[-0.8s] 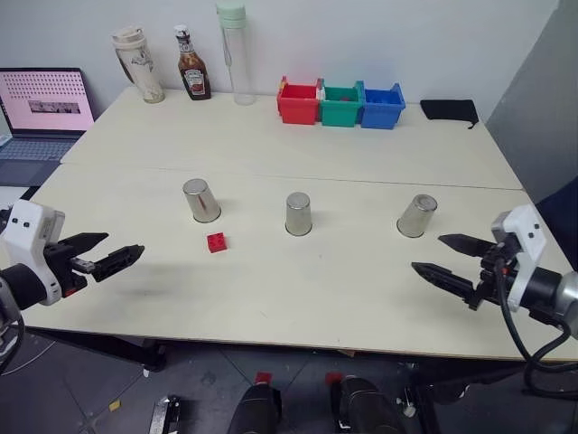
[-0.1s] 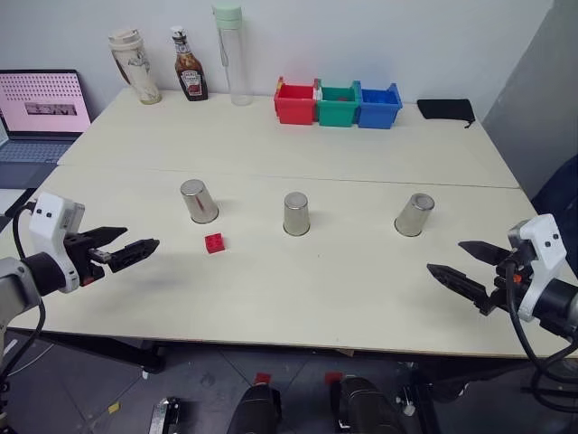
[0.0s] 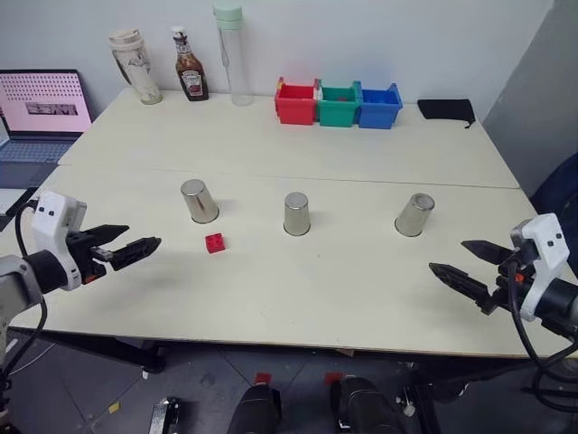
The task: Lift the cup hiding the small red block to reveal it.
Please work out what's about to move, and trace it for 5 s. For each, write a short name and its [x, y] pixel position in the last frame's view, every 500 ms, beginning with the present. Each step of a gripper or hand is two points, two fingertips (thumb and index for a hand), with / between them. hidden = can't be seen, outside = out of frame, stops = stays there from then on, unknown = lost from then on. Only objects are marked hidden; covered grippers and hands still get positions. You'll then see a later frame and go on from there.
stainless steel cup: [200, 201] [200, 201] [200, 201] [200, 201] [200, 193] [206, 233] [214, 212] [222, 197] hidden [299, 209] [299, 209]
stainless steel cup: [296, 213] [296, 213] [296, 213] [296, 213] [296, 213] [296, 213] [296, 213] [276, 226] [192, 210] stops
left gripper: [129, 227]/[162, 240] [131, 223]/[163, 237] [130, 225]/[162, 239] [129, 224]/[161, 239] [128, 223]/[159, 238] [121, 221]/[152, 235] [124, 218]/[154, 233] [125, 218]/[155, 233] [126, 213]/[156, 230] [174, 230]/[199, 252] [218, 231]/[243, 257]
right gripper: [461, 243]/[429, 264] [461, 242]/[429, 262] [461, 244]/[429, 263] [461, 240]/[428, 259] [458, 239]/[426, 257] [458, 240]/[424, 258] [457, 239]/[424, 257] [457, 236]/[424, 254] [454, 235]/[421, 253] [416, 242]/[389, 267] [360, 222]/[337, 245]
hand on the left: outside outside outside [281, 140]/[267, 129] [239, 173]/[216, 157] [221, 237]/[185, 232] [228, 221]/[196, 214] [238, 207]/[206, 199] outside outside outside
hand on the right: outside outside outside outside outside [413, 92]/[404, 89] [289, 196]/[280, 210] [268, 206]/[254, 222] [188, 193]/[166, 197] [308, 160]/[291, 164] outside

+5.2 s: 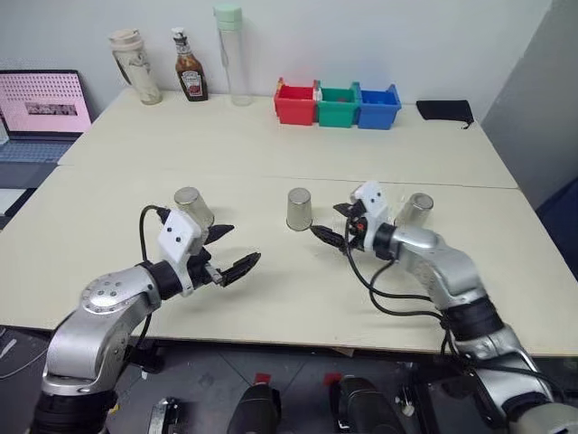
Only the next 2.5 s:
stainless steel cup: [299, 209] [299, 209] [308, 193] [319, 173] [347, 205] [350, 206]
left gripper: [235, 227]/[261, 254] [234, 229]/[264, 251] [241, 229]/[270, 251] [247, 232]/[274, 254] [257, 231]/[283, 254] [256, 233]/[281, 255]
right gripper: [332, 207]/[310, 227] [309, 200]/[290, 219] [312, 181]/[292, 198] [323, 156]/[303, 169] [349, 196]/[331, 208] [373, 214]/[348, 228]

